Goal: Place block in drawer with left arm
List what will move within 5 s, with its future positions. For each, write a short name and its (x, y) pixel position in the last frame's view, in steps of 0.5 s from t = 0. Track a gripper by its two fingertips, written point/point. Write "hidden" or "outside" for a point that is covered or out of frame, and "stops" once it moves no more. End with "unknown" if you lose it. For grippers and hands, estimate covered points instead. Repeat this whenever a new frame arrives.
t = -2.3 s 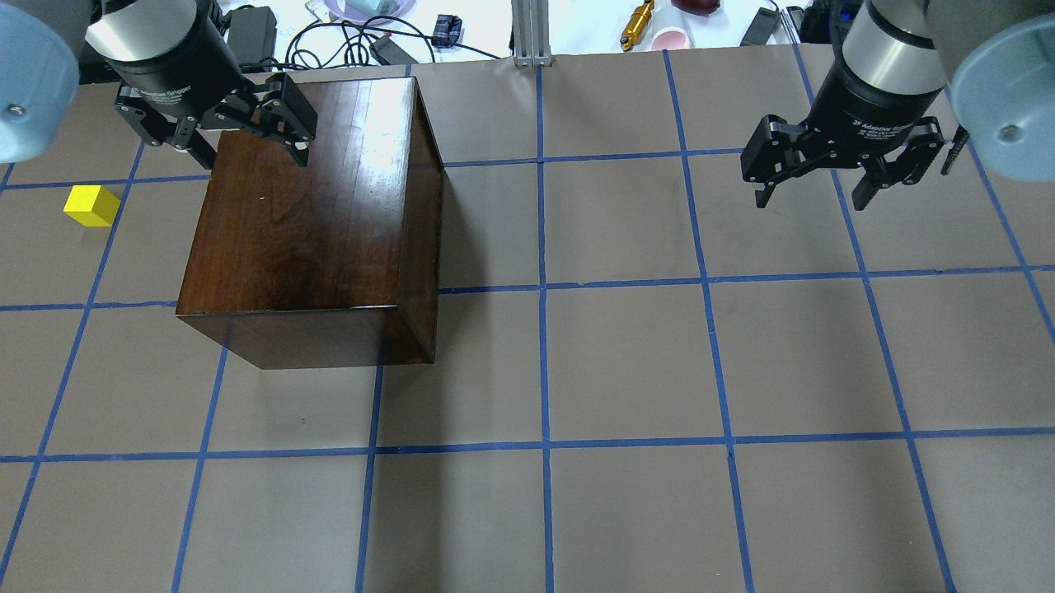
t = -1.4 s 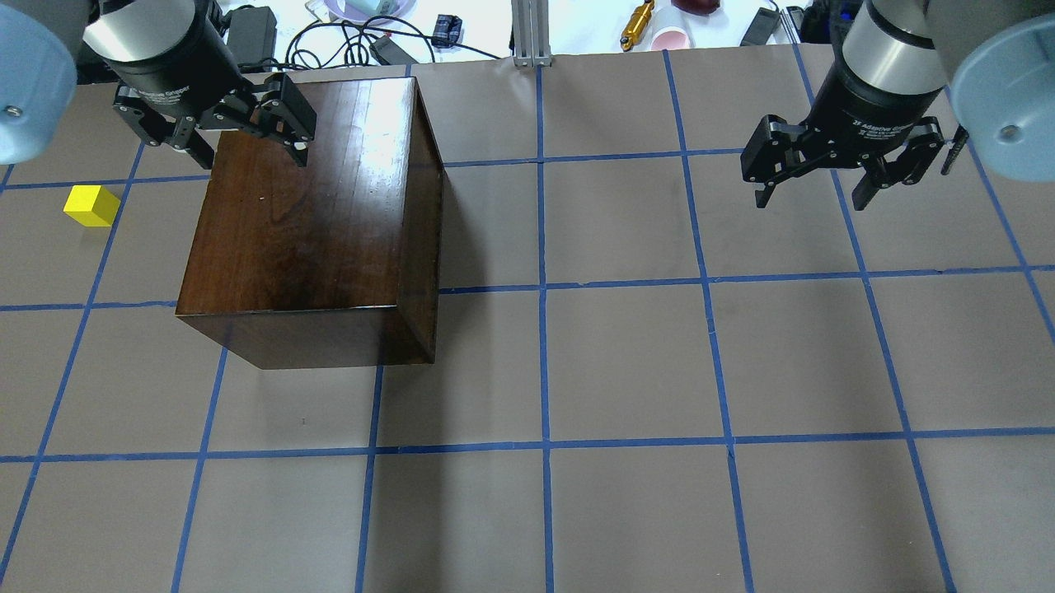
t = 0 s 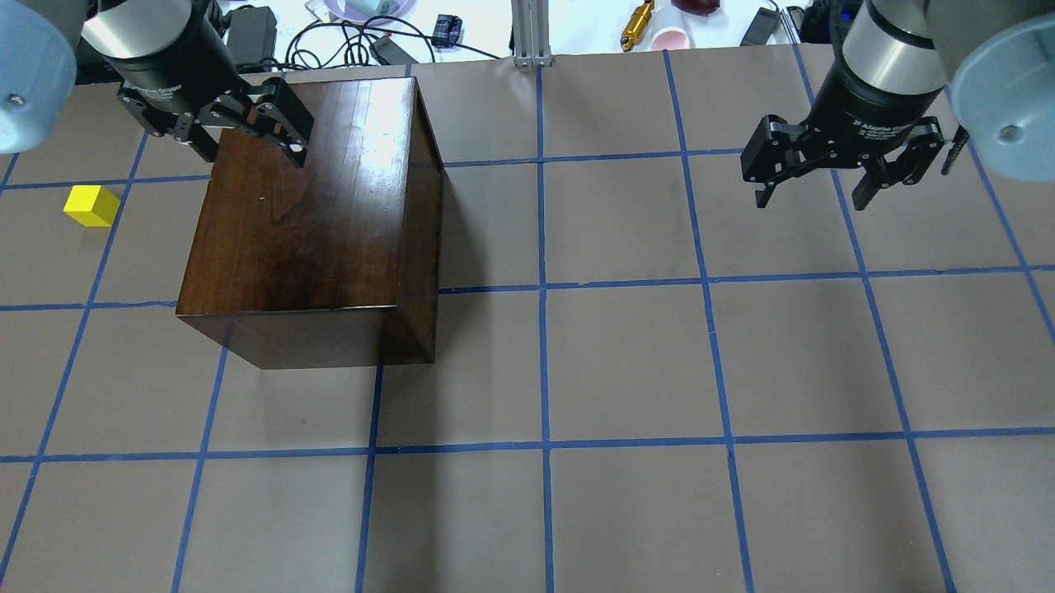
robot's left gripper: (206, 153)/(287, 156) (162, 156)/(239, 158) (113, 167)/(184, 169) (107, 178)/(168, 179) (128, 192)/(180, 190) (155, 208)/(202, 201) (171, 221)/(215, 213) (179, 226)/(222, 218) (180, 225)/(223, 217) (175, 219)/(218, 211) (162, 220)/(206, 212)

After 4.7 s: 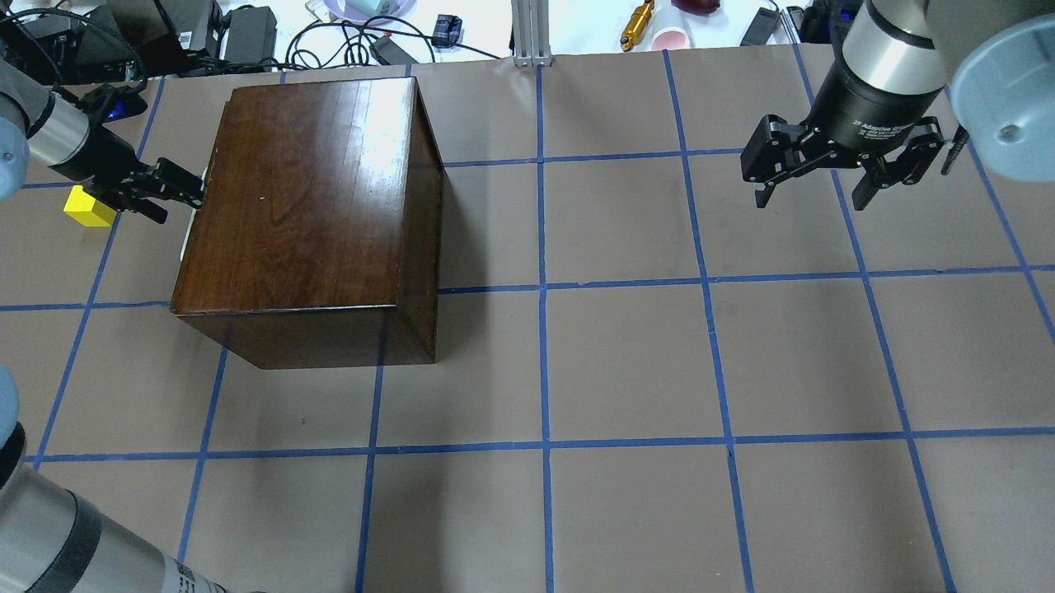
wooden drawer: (305, 216) (293, 216) (282, 217) (274, 217) (267, 218) (259, 219) (247, 219) (242, 220) (237, 221) stops
robot's left gripper: (170, 218)/(214, 211) (156, 221)/(200, 213) (145, 223)/(189, 214) (135, 225)/(179, 217) (128, 226)/(172, 217) (117, 225)/(162, 219) (104, 229)/(149, 223) (98, 230)/(144, 225) (86, 227)/(134, 223) (84, 227)/(132, 225) (77, 220)/(126, 217)

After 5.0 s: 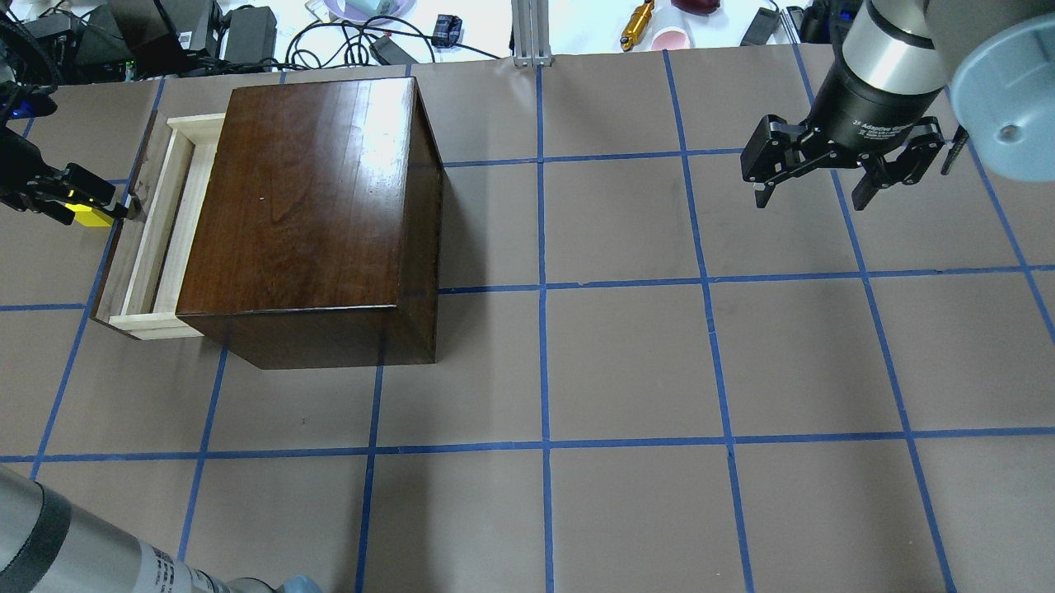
yellow block: (92, 206) (92, 206) (92, 206) (92, 206) (92, 206) (92, 206) (92, 206) (92, 206) (92, 206) (76, 199) (51, 196)
robot's left gripper: (77, 220)/(126, 217) (63, 212)/(114, 209) (39, 199)/(91, 197) (45, 183)/(96, 182) (58, 180)/(105, 182) (70, 187)/(115, 192) (79, 193)/(121, 199) (80, 198)/(117, 203) (85, 200)/(111, 203) (69, 191)/(96, 194) (46, 192)/(76, 194)

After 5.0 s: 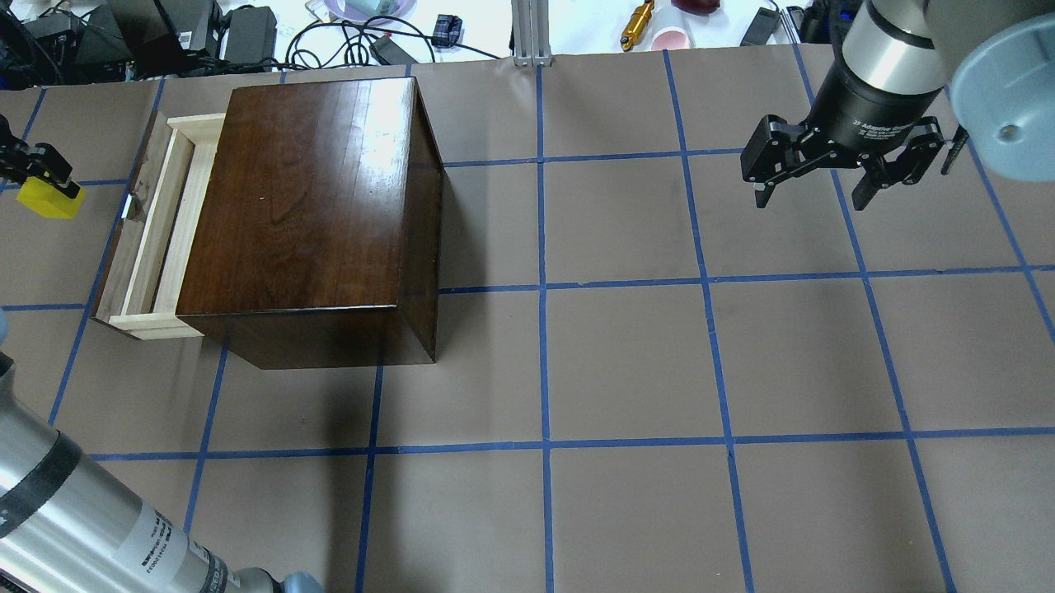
yellow block: (51, 196) (47, 199) (73, 198) (107, 197) (141, 197) (170, 197) (174, 203) (178, 208) (181, 212) (186, 221) (186, 221)
robot's left gripper: (46, 192)/(76, 194) (40, 200)/(73, 197) (60, 202)/(96, 196) (115, 188)/(153, 180) (156, 194)/(193, 188) (168, 199)/(202, 196) (173, 201)/(207, 198) (178, 206)/(212, 203) (166, 202)/(215, 199) (143, 192)/(204, 188) (122, 188)/(188, 183)

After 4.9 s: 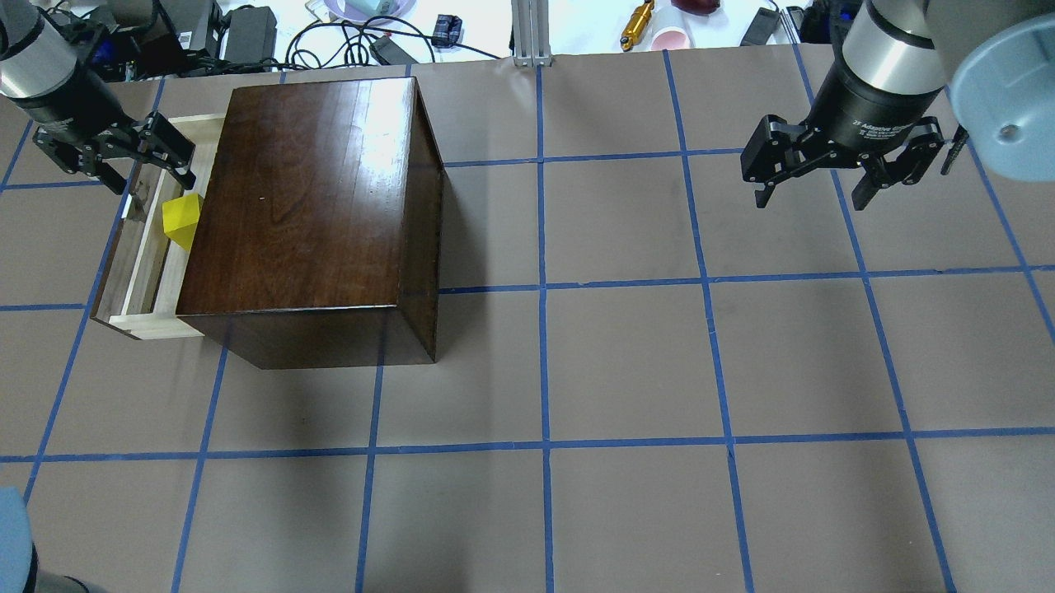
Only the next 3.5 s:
robot's left gripper: (128, 189)/(192, 184) (103, 189)/(174, 184) (76, 195)/(155, 189) (123, 190)/(206, 182) (203, 189)/(287, 186) (220, 186)/(304, 180) (226, 180)/(309, 173) (226, 178)/(309, 172)

